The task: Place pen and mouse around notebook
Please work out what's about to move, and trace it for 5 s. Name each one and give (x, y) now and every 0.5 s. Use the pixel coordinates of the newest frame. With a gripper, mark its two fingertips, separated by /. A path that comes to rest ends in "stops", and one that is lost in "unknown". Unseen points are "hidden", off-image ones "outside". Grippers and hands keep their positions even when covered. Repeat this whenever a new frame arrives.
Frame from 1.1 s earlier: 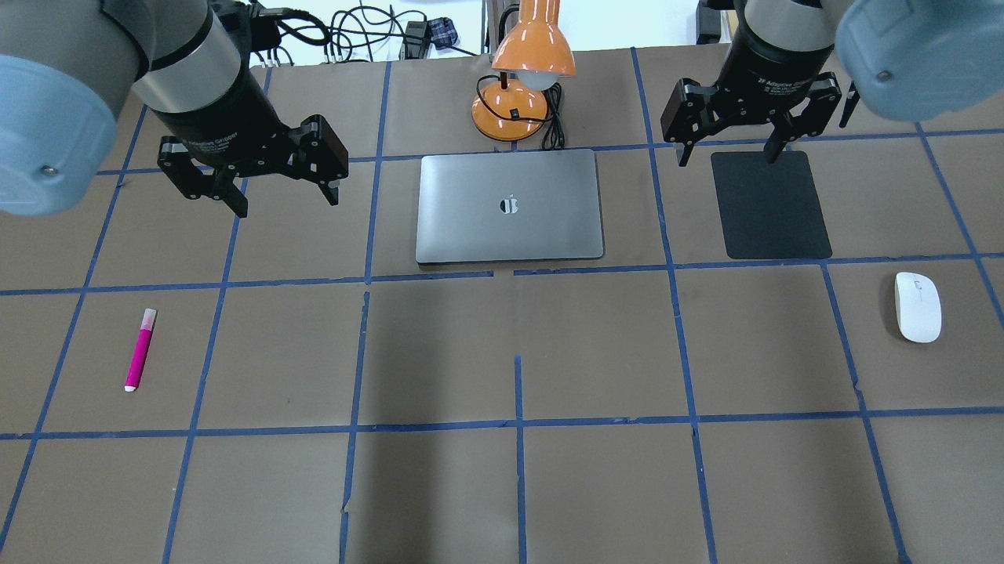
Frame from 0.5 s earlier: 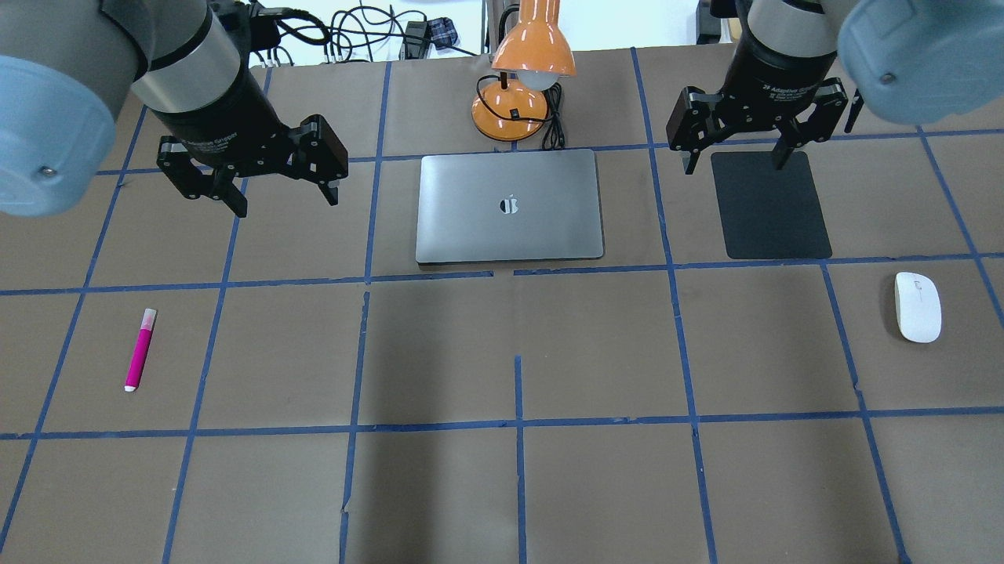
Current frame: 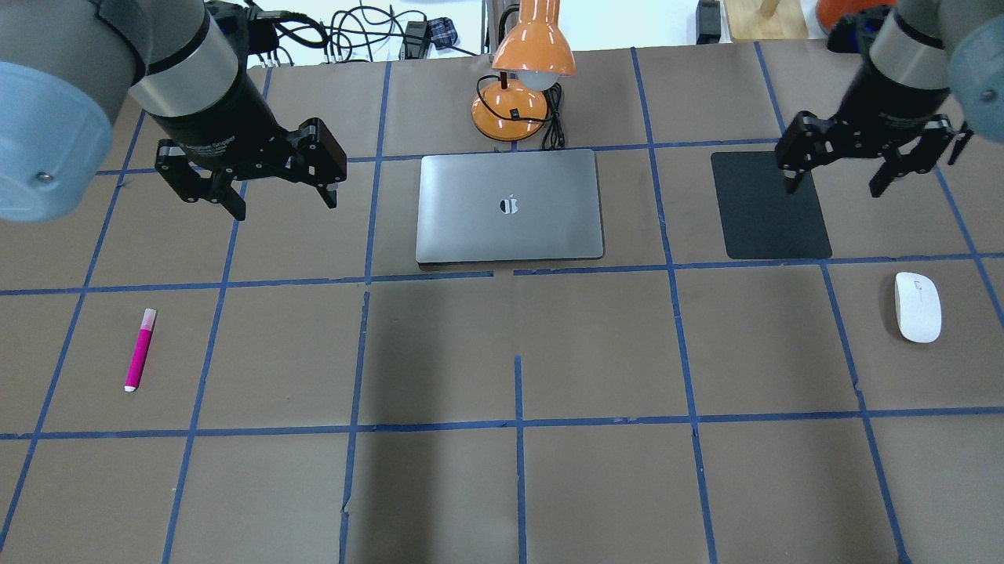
pink pen: (140, 349) (140, 349) (140, 349) (140, 349) (140, 349) (142, 346) (145, 336) (154, 324) (256, 310) (394, 306) (485, 334)
white computer mouse: (918, 307) (918, 307) (918, 307) (918, 307) (918, 307) (916, 294) (908, 254) (882, 214) (811, 193) (773, 191) (764, 197)
robot's left gripper: (248, 214)/(331, 202) (196, 262)/(270, 252) (113, 320)/(174, 317) (117, 347)/(169, 350) (122, 355)/(171, 357) (142, 354)/(155, 355) (143, 345)/(153, 345) (151, 331)/(161, 328) (241, 303)/(251, 297) (386, 305)/(393, 296) (488, 341)/(490, 331)
robot's right gripper: (788, 189)/(867, 192) (879, 239)/(948, 243) (896, 285)/(961, 284) (895, 306)/(960, 306) (892, 309)/(955, 310) (892, 311)/(950, 312) (913, 286)/(956, 286) (858, 216)/(900, 214) (764, 189)/(801, 188) (752, 193)/(790, 191) (747, 193)/(802, 192)

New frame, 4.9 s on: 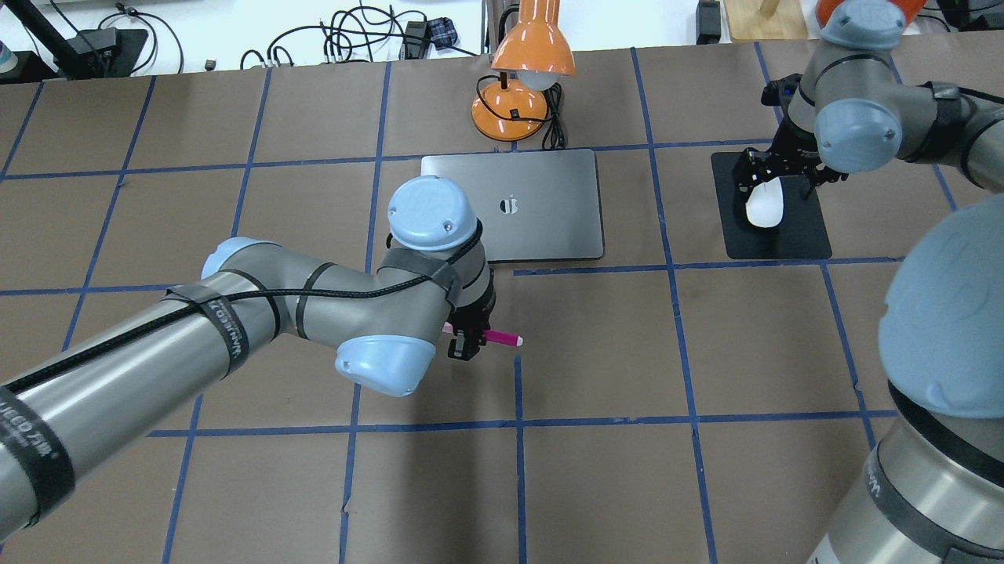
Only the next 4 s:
pink pen: (480, 334) (513, 335) (516, 343) stops
robot's left gripper: (479, 340)/(482, 329) (518, 342)/(520, 332) (509, 347)/(519, 313) (419, 310)/(476, 274) (259, 242)/(339, 223) (192, 236)/(276, 214) stops
robot's right gripper: (746, 196)/(801, 195) (743, 174)/(804, 170) (731, 162)/(802, 158) (698, 152)/(777, 150) (692, 151)/(775, 149) stops

